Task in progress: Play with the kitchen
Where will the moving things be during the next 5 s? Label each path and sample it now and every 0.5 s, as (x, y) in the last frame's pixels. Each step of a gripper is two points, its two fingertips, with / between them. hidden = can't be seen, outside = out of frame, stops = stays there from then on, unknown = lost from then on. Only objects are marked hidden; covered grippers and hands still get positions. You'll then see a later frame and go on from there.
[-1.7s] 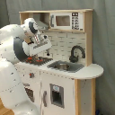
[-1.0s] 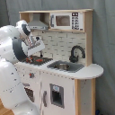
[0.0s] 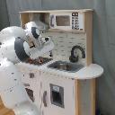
small steel pot: (62, 68) (62, 68) (62, 68) (62, 68) (62, 68) (62, 68) (62, 68) (62, 68) (62, 68) (61, 67) (61, 64)
gripper: (50, 57)/(42, 62) (54, 57)/(45, 62) (59, 57)/(49, 62) (62, 61)/(52, 65) (63, 63)/(53, 67) (62, 65)/(52, 68) (63, 68)/(52, 70) (60, 68)/(54, 69) (56, 69)/(56, 69) (54, 70)/(54, 70) (54, 67)/(54, 67)

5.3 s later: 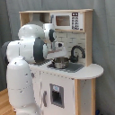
small steel pot: (61, 63) (52, 57) (42, 54) (39, 53) (37, 52) (35, 51) (35, 51) (35, 51) (34, 50) (33, 50) (31, 51)
gripper: (54, 64)/(54, 64) (46, 59)/(46, 59) (36, 57)/(36, 57) (31, 55)/(31, 55) (29, 55)/(29, 55) (30, 55)/(30, 55) (30, 54)/(30, 54) (30, 54)/(30, 54) (29, 53)/(29, 53) (28, 53)/(28, 53) (27, 52)/(27, 52)

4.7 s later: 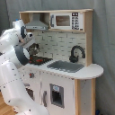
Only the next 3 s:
small steel pot: (33, 50) (30, 52) (28, 54) (28, 55) stops
gripper: (28, 52)/(28, 52) (26, 52)/(26, 52) (23, 56)/(23, 56) (24, 57)/(24, 57) (23, 57)/(23, 57) (25, 52)/(19, 56) (24, 48)/(17, 53)

